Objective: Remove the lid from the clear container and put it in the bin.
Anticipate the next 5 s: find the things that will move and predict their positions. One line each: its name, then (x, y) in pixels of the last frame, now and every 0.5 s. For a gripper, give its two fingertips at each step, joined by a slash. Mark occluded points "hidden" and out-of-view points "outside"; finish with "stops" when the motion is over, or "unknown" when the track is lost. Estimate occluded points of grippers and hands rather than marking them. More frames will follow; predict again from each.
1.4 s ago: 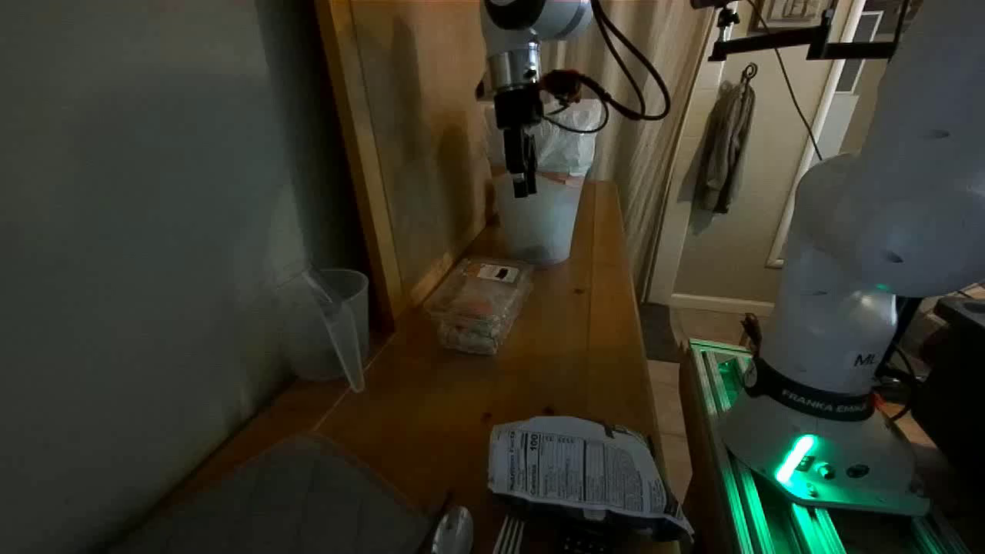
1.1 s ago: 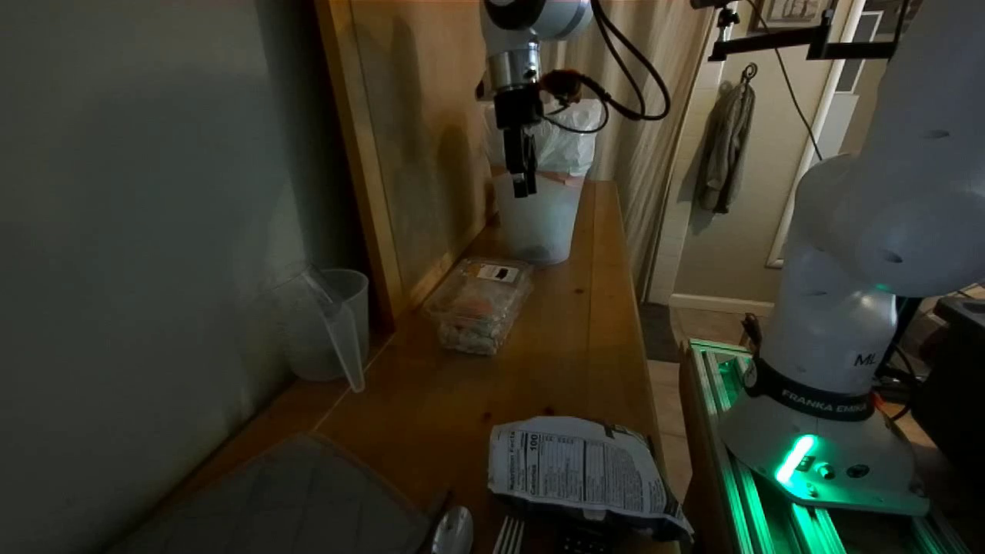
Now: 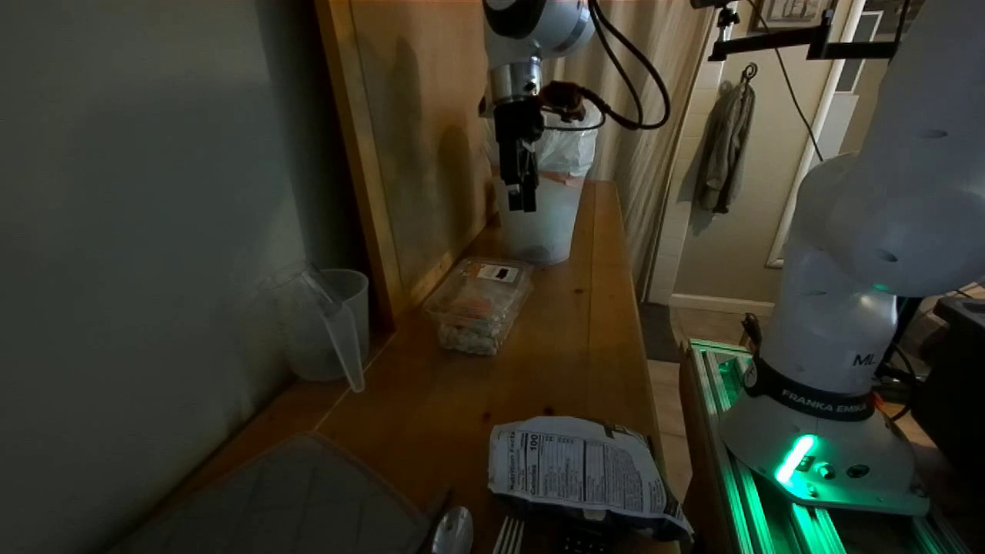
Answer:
clear plastic lid with label: (480, 286) (480, 286) (480, 286) (480, 286) (480, 286) (480, 286) (481, 286) (479, 285) (475, 280) (469, 272) (462, 257)
gripper: (531, 212)/(519, 211) (525, 211)/(504, 211) (534, 211)/(501, 212) (544, 237)/(513, 240) (539, 253)/(515, 255) (530, 265)/(513, 264) (528, 278)/(515, 277) (517, 273)/(512, 273) (509, 268)/(507, 267) (503, 257)/(501, 256) (499, 246)/(498, 244)

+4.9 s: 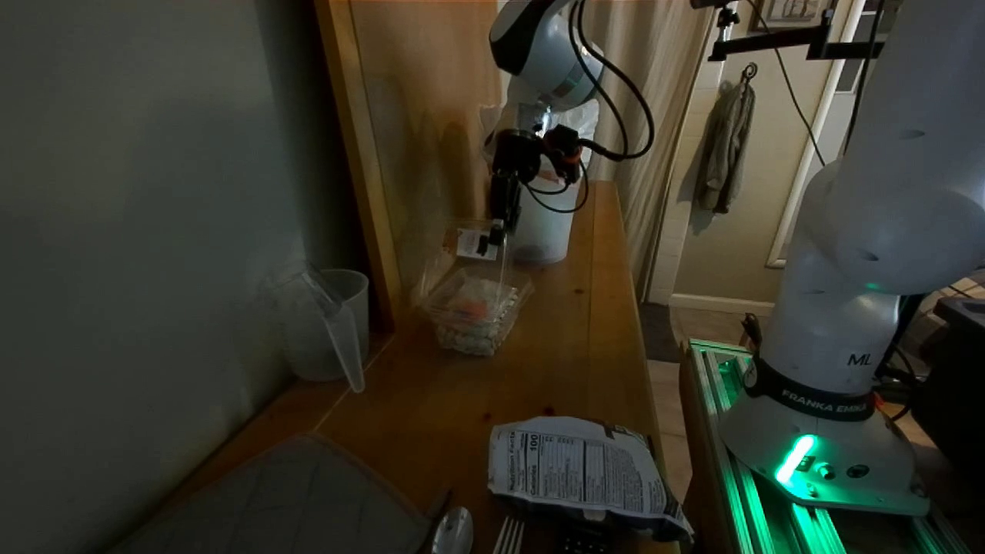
clear plastic lid with label: (465, 266) (452, 232) (438, 174) (449, 119) (460, 108) (468, 82) (485, 43) (508, 31) (515, 38) hidden hidden
gripper: (499, 249)/(498, 247) (494, 226)/(493, 224) (469, 155)/(468, 152) (473, 76)/(471, 74) (477, 70)/(474, 68) (481, 48)/(478, 48) (496, 0)/(493, 1) outside outside outside/(519, 5) outside/(510, 3)

